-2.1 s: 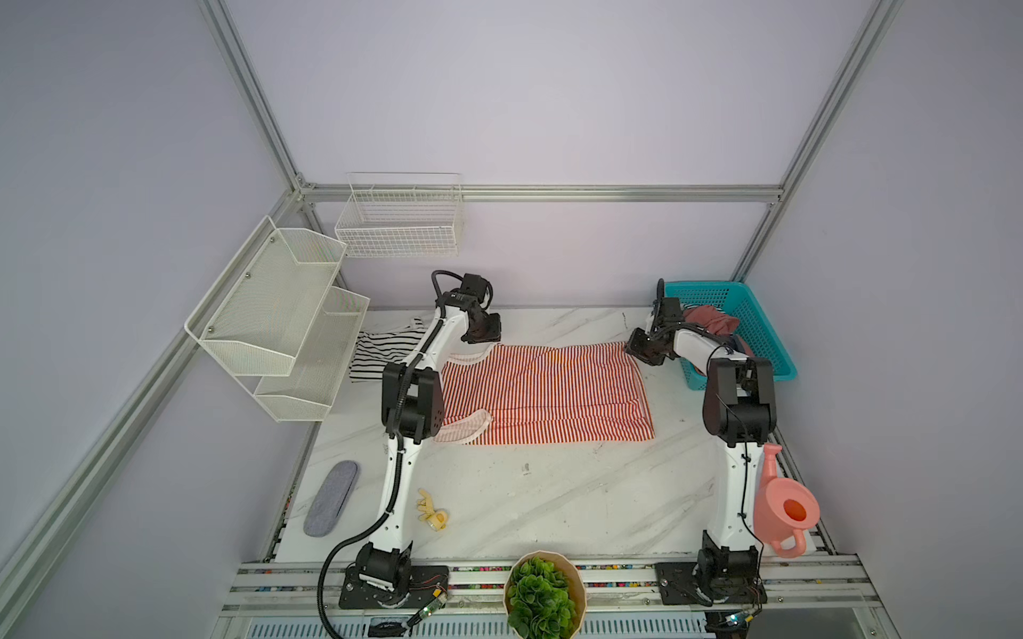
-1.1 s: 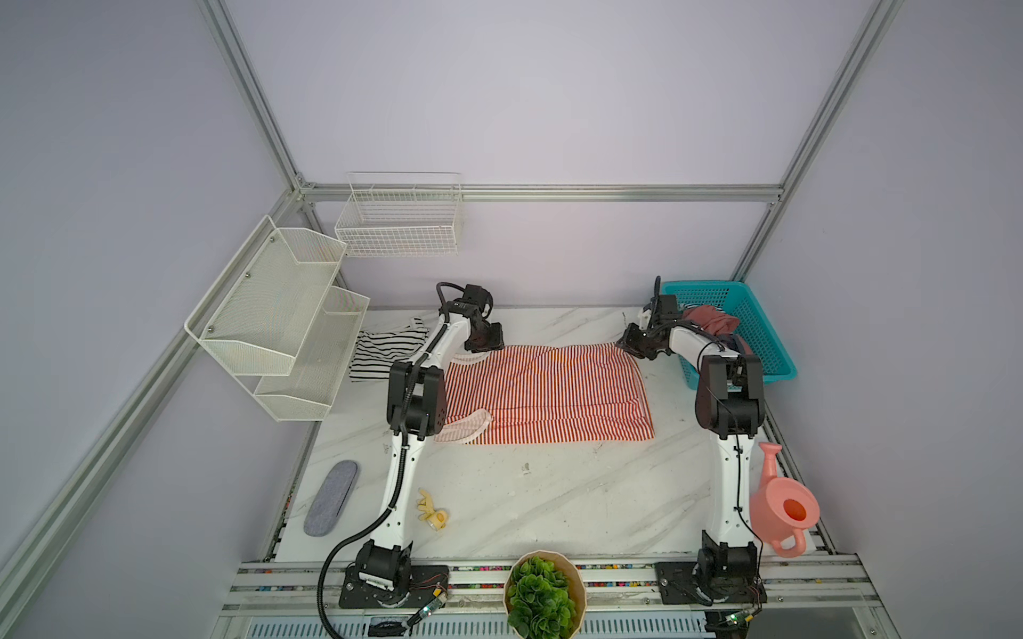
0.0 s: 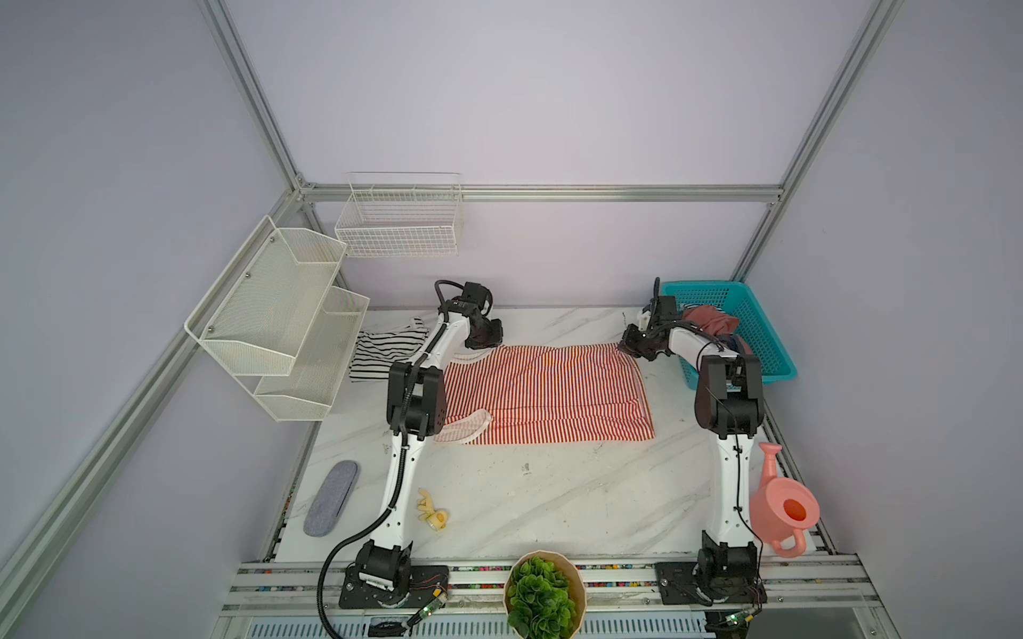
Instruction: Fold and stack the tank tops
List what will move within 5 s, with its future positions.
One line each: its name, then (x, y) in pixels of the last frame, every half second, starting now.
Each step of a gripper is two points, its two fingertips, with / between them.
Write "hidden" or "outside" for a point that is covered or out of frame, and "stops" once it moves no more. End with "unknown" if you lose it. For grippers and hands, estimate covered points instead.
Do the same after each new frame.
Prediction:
robot's left gripper: (495, 343)/(500, 342) (493, 345)/(502, 343) (499, 348)/(499, 348) (497, 345)/(497, 345) (494, 354)/(494, 354) (493, 369)/(493, 369) (493, 385)/(493, 385) (485, 402)/(492, 399) (466, 375)/(482, 371) (456, 356)/(473, 352) (441, 376)/(456, 372)
robot's right gripper: (618, 346)/(619, 347) (618, 349)/(618, 349) (618, 349)/(618, 349) (622, 354)/(623, 354) (625, 359)/(625, 359) (626, 371)/(626, 371) (630, 377)/(630, 377) (635, 397)/(640, 400) (642, 388)/(650, 392) (640, 396)/(648, 400) (641, 398)/(649, 402)

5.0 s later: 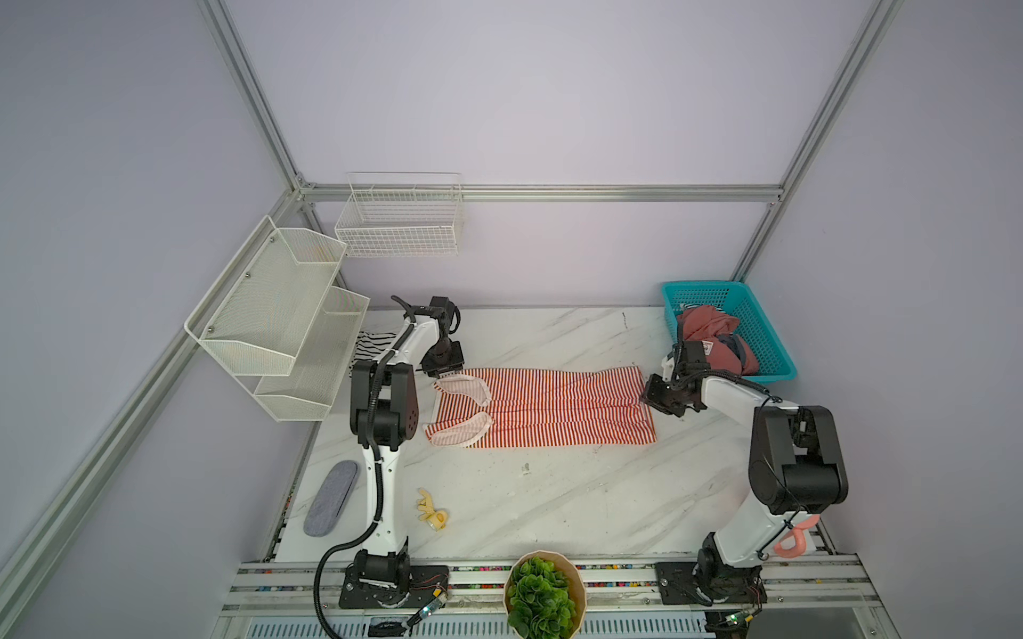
robot's left gripper: (441, 376)/(456, 372) (434, 383)/(451, 379) (458, 359)/(475, 355) (483, 387)/(498, 385) (506, 361)/(518, 360) (530, 343)/(541, 341) (544, 342)/(557, 339) (530, 309)/(546, 306) (514, 366)/(515, 365) (514, 376)/(514, 376) (522, 360)/(522, 360)
robot's right gripper: (641, 398)/(649, 402) (641, 398)/(647, 401) (612, 375)/(612, 375) (609, 393)/(613, 394) (620, 416)/(625, 417) (592, 454)/(599, 454) (559, 464)/(572, 464) (551, 390)/(563, 390) (552, 373)/(559, 373) (554, 382)/(560, 382) (556, 381)/(563, 382)

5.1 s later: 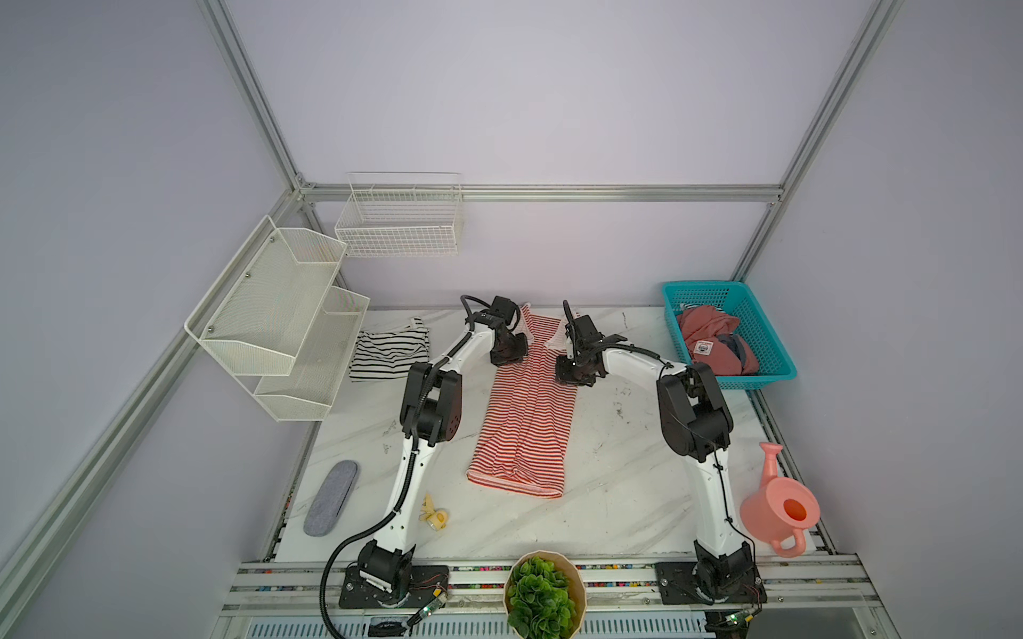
red and white striped tank top: (529, 409) (534, 405) (540, 401) (540, 401) (540, 401) (540, 401) (540, 398) (540, 385) (542, 368) stops
robot's left gripper: (522, 360)/(522, 360) (519, 360)/(525, 358) (500, 365)/(514, 363) (489, 457)/(510, 456) (490, 477)/(511, 475) (497, 479)/(507, 477) (504, 476)/(504, 476) (512, 440)/(512, 440) (514, 389)/(514, 389) (514, 362)/(514, 362) (510, 357)/(512, 356)
robot's right gripper: (557, 379)/(565, 379) (560, 372)/(569, 373) (569, 377)/(584, 378) (562, 459)/(583, 459) (574, 476)/(596, 479) (576, 478)/(588, 480) (578, 476)/(578, 476) (576, 433)/(577, 433) (582, 380)/(582, 381) (576, 356)/(577, 356) (573, 350)/(573, 350)

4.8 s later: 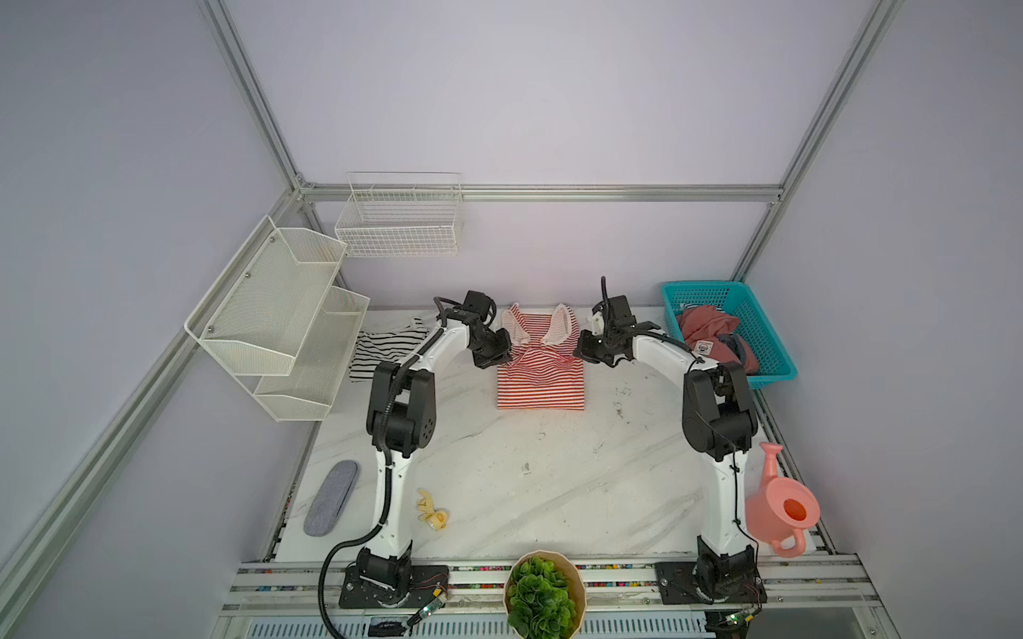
red and white striped tank top: (540, 361) (539, 359) (540, 356) (540, 356) (540, 356) (541, 357) (542, 361) (543, 389) (551, 398) (556, 381) (557, 385)
robot's left gripper: (512, 359)/(512, 359) (506, 354)/(514, 350) (502, 345)/(513, 337) (487, 352)/(502, 344) (498, 399)/(514, 392) (500, 401)/(516, 394) (509, 405)/(513, 403) (506, 427)/(507, 427) (511, 441)/(511, 441) (521, 391)/(522, 390) (527, 391)/(527, 391)
robot's right gripper: (574, 353)/(574, 353) (573, 354)/(573, 354) (572, 345)/(580, 349) (584, 355)/(595, 362) (577, 385)/(590, 392) (577, 394)/(588, 399) (579, 403)/(579, 403) (584, 422)/(585, 423) (594, 427)/(594, 427) (588, 399)/(589, 399) (595, 404)/(595, 404)

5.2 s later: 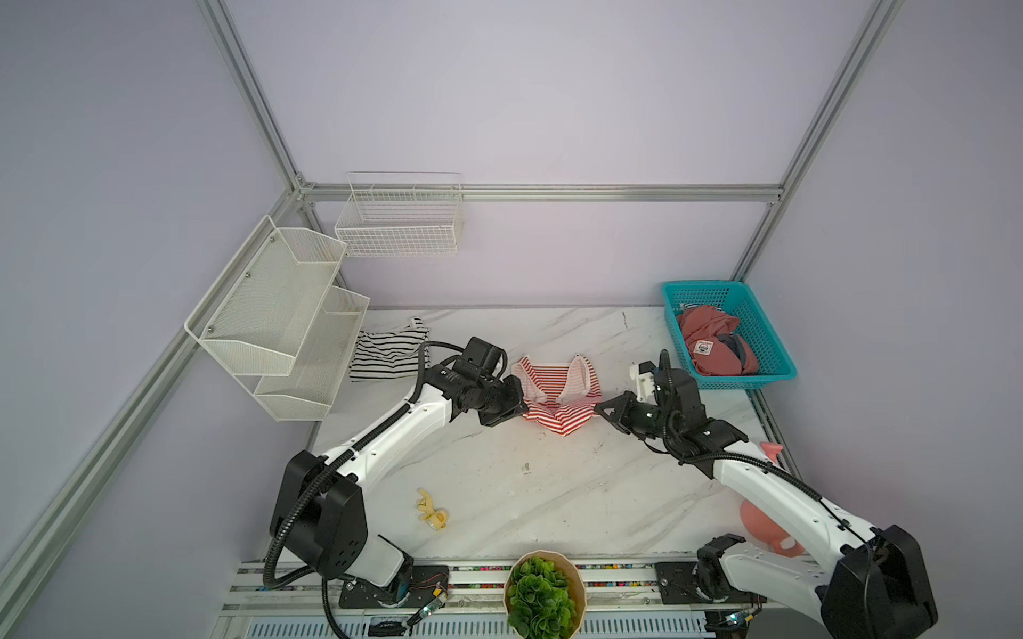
red and white striped tank top: (558, 395) (556, 393) (559, 381) (564, 375) (564, 374) (564, 374) (560, 374) (557, 372) (515, 360) (476, 353) (450, 351)
robot's left gripper: (526, 409)/(526, 409) (524, 386)/(524, 386) (524, 358)/(525, 357) (515, 335)/(526, 326) (507, 353)/(526, 343) (517, 372)/(535, 363) (528, 379)/(546, 369) (538, 377)/(538, 376) (494, 346)/(494, 345) (441, 357)/(442, 356) (425, 337)/(426, 336)
robot's right gripper: (597, 408)/(597, 408) (595, 386)/(595, 386) (599, 372)/(599, 372) (604, 344)/(611, 354) (603, 358)/(616, 369) (599, 376)/(613, 386) (583, 377)/(593, 385) (575, 375)/(586, 384) (593, 364)/(605, 374) (593, 369)/(604, 378) (589, 373)/(599, 383)

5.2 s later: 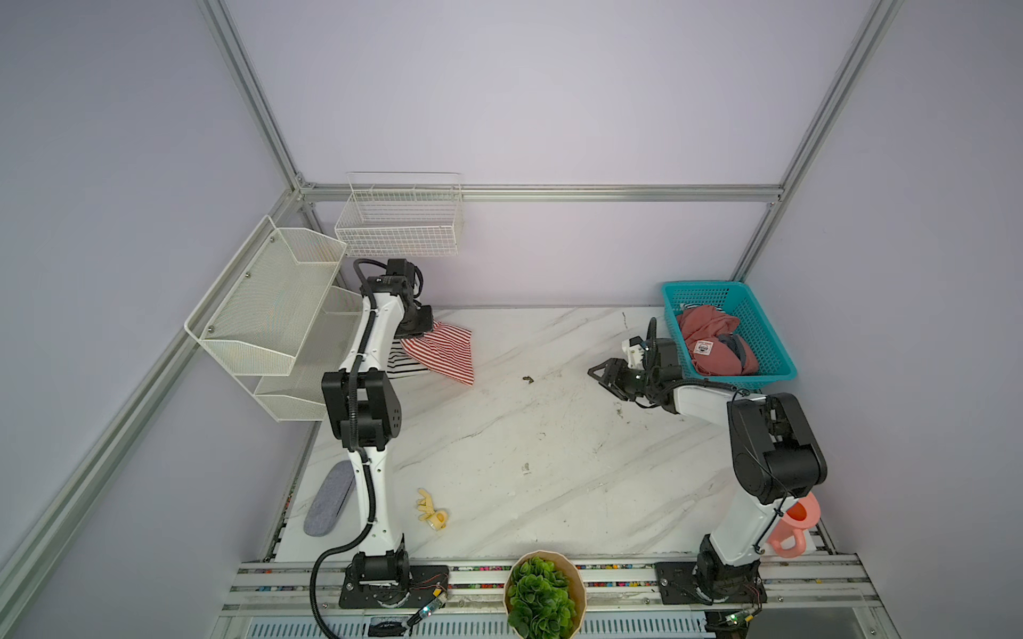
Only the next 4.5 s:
red and white striped tank top: (441, 350) (433, 346) (425, 343) (419, 340) (411, 348) (408, 355) stops
robot's left gripper: (420, 334)/(421, 334) (403, 331)/(404, 331) (402, 327)/(403, 326) (401, 317)/(402, 317) (389, 329)/(390, 329) (375, 347)/(405, 342) (379, 342)/(414, 332) (359, 299)/(396, 283) (416, 329)/(451, 318) (424, 346)/(466, 345)
robot's right gripper: (588, 373)/(598, 382) (588, 374)/(598, 383) (587, 374)/(597, 383) (586, 376)/(596, 385) (585, 379)/(594, 388) (583, 380)/(592, 389) (580, 381)/(590, 390) (578, 383)/(587, 391) (577, 381)/(589, 390) (610, 341)/(636, 346)

